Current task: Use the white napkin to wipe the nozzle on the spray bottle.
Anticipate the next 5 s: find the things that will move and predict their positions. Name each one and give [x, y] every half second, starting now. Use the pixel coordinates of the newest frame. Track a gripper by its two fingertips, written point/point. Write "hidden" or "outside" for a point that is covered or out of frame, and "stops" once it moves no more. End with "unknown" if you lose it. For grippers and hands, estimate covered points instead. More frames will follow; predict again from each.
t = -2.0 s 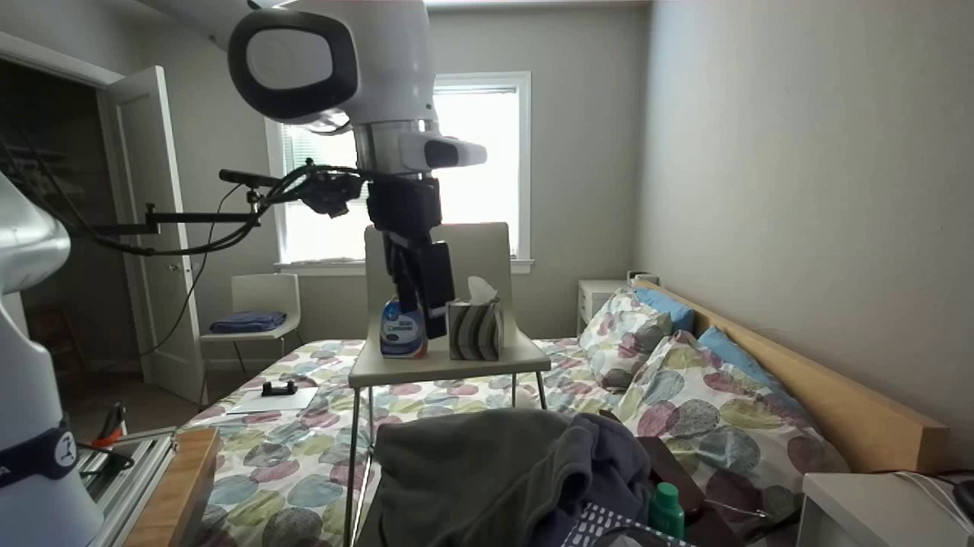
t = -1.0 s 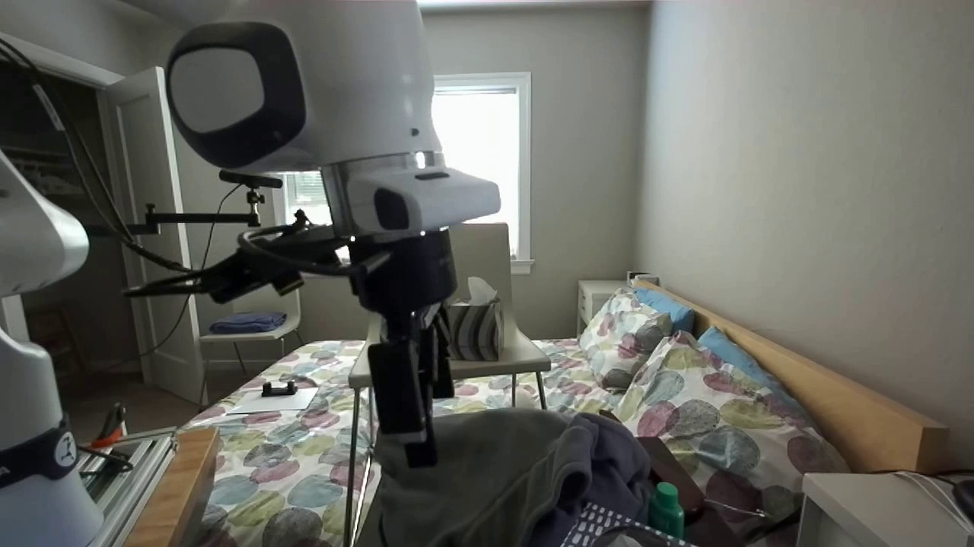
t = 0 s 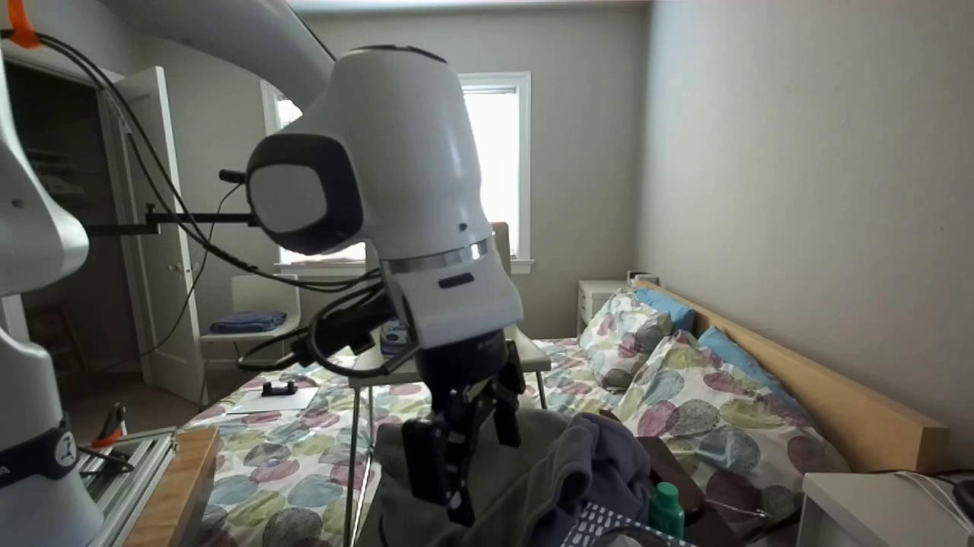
white napkin: hidden hidden hidden hidden hidden hidden hidden hidden hidden [356, 483] [366, 390]
gripper: [462, 518]/[507, 448] outside/[557, 502] outside/[573, 533] outside/[574, 535] outside outside outside outside outside [362, 497]/[365, 495] [376, 339]/[377, 337]

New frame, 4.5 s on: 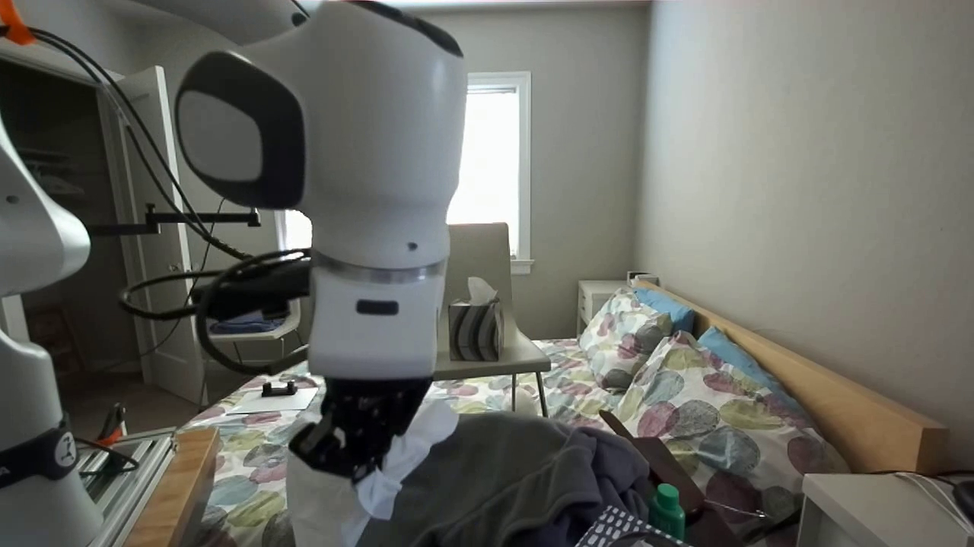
white napkin: [356, 483] [367, 383] [379, 296] [363, 291] [362, 290] [374, 261] [380, 260] stops
gripper: [361, 485]/[364, 482] [377, 333]/[379, 331] [396, 295]/[396, 294] [379, 283]/[379, 282] [379, 279]/[379, 278] [389, 248]/[389, 247] [393, 252]/[393, 251] [396, 253]/[395, 253] [395, 258]/[395, 257] [387, 253]/[387, 252] [395, 250]/[395, 249]

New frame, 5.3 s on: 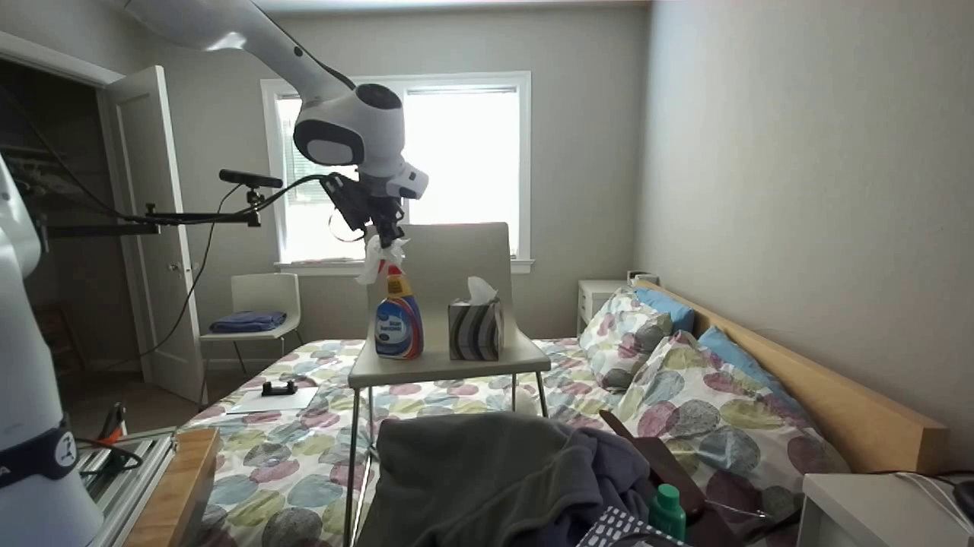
white napkin: [382, 255] [374, 255] [365, 254] [370, 262] [374, 265] [378, 267] [389, 260] [411, 249] [413, 280] [405, 327] [400, 383]
gripper: [385, 246]/[385, 245] [370, 236]/[369, 236] [370, 240]/[369, 239] [372, 253]/[372, 252] [377, 261]/[376, 261] [386, 258]/[385, 258] [396, 254]/[396, 253] [431, 216]/[430, 215] [430, 262]/[431, 261] [419, 316]/[420, 314] [420, 328]/[422, 326]

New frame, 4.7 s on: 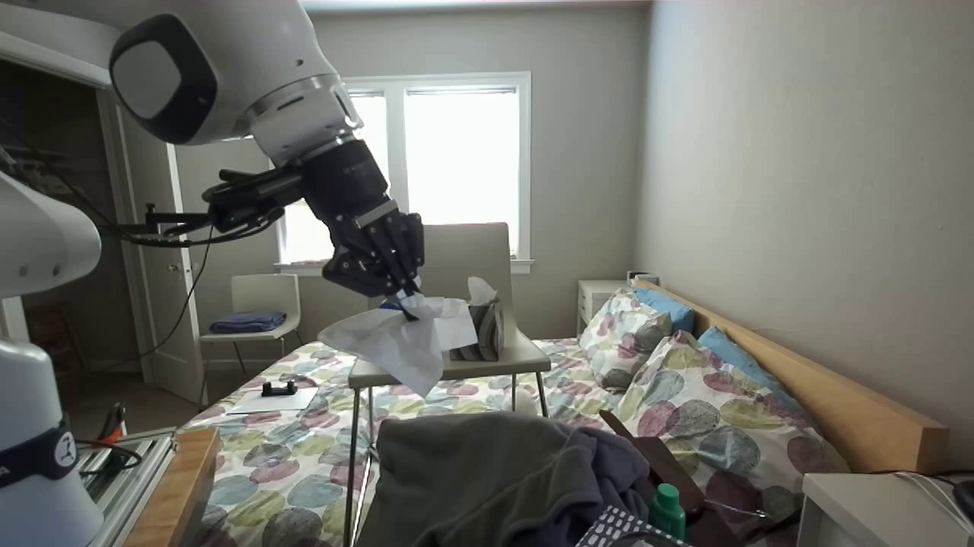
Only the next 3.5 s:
white napkin: [403, 340] [398, 405] [391, 493] [407, 544] hidden hidden hidden hidden
gripper: [419, 317]/[420, 316] [418, 365]/[420, 363] [399, 500]/[401, 497] outside outside outside outside outside

